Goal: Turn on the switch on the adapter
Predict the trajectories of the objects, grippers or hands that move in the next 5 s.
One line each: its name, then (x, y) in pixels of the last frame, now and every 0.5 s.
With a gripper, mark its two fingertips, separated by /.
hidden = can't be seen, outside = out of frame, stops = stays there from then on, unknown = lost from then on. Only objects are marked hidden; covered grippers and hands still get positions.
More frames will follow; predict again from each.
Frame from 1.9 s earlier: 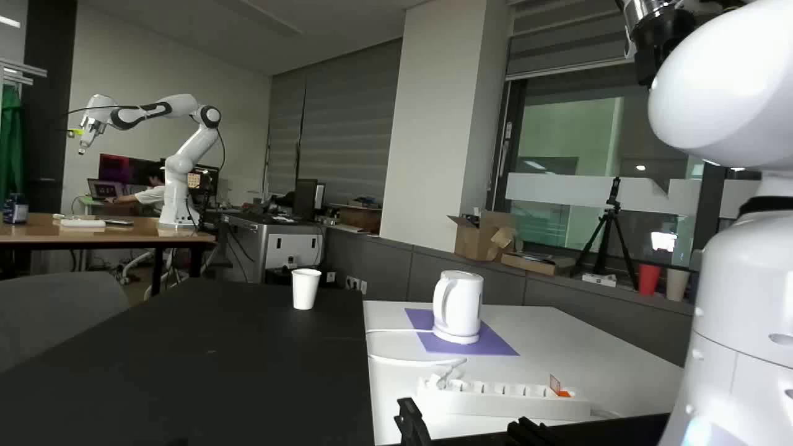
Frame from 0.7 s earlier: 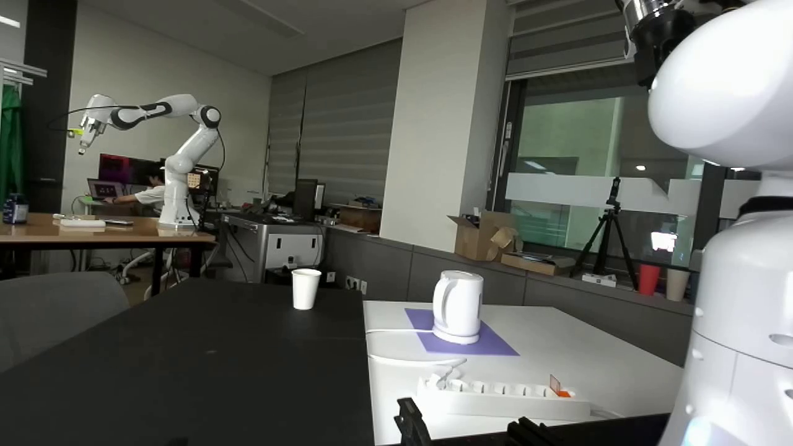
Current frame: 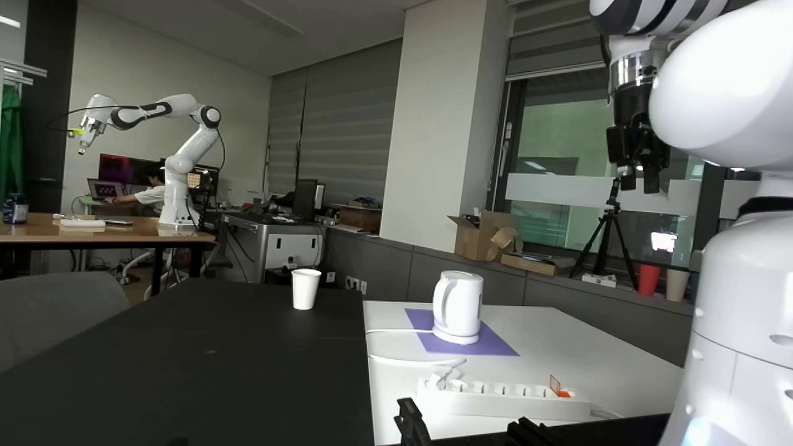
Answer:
gripper: (651, 191)/(629, 188) (609, 227)/(602, 227) (588, 246)/(588, 246) (585, 282)/(585, 282) (585, 280)/(585, 280) (585, 280)/(584, 280) (575, 314)/(575, 314) (574, 361)/(574, 361) (576, 391)/(576, 391) (565, 391)/(565, 391) (562, 391)/(561, 391)

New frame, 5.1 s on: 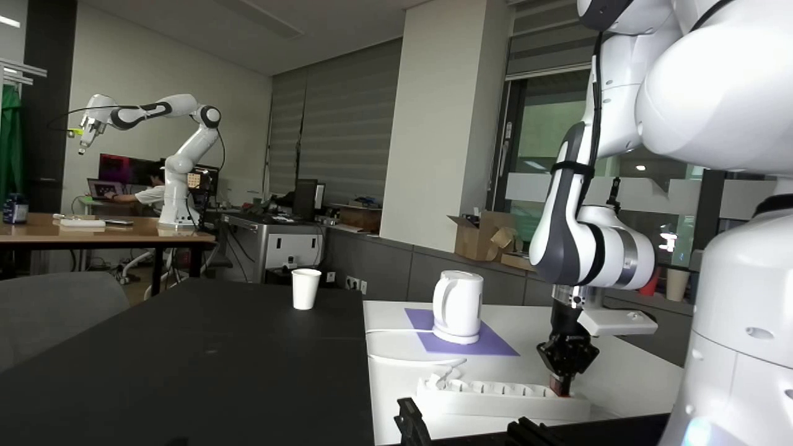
gripper: (562, 391)/(562, 391) (568, 393)/(568, 393) (568, 393)/(567, 393) (567, 393)/(567, 393) (567, 393)/(567, 393) (568, 392)/(568, 392) (569, 392)/(568, 392) (579, 378)/(579, 378) (577, 339)/(577, 339) (554, 334)/(554, 334) (577, 340)/(565, 341)

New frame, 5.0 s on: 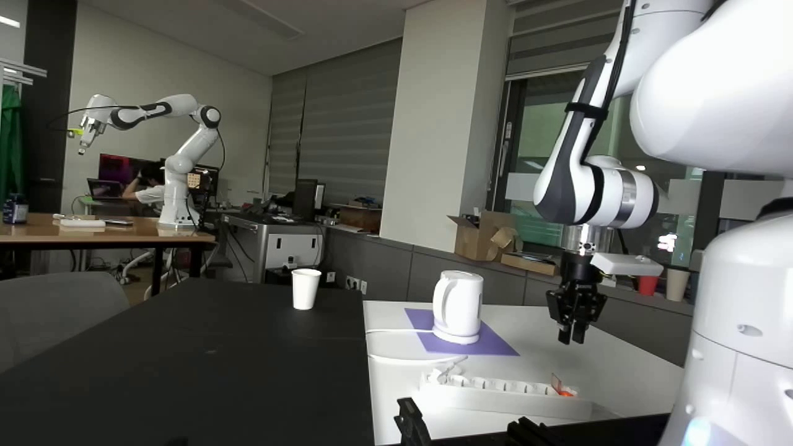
gripper: (577, 340)/(565, 341) (597, 340)/(572, 344) (597, 340)/(572, 344) (595, 334)/(566, 339) (536, 279)/(509, 284) (493, 243)/(473, 248) (463, 251)/(456, 253) (463, 253)/(461, 254) (462, 256)/(461, 257) (454, 269)/(454, 269) (446, 273)/(446, 273)

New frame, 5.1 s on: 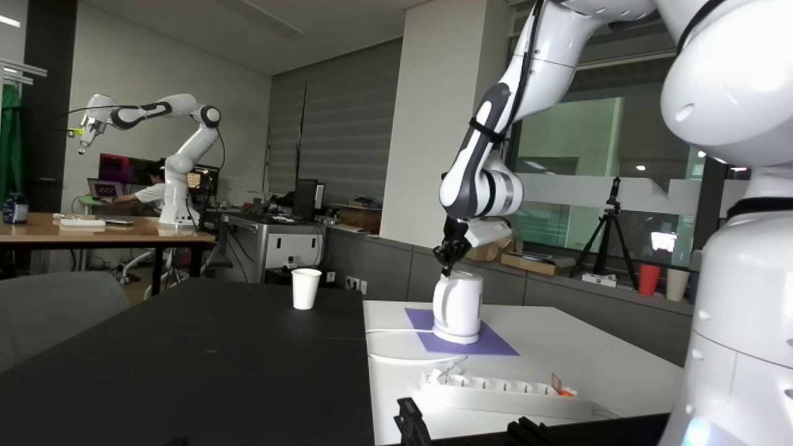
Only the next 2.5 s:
gripper: (446, 273)/(446, 273) (446, 275)/(446, 275) (442, 269)/(442, 269) (438, 245)/(436, 246) (447, 241)/(433, 245) (452, 238)/(431, 245)

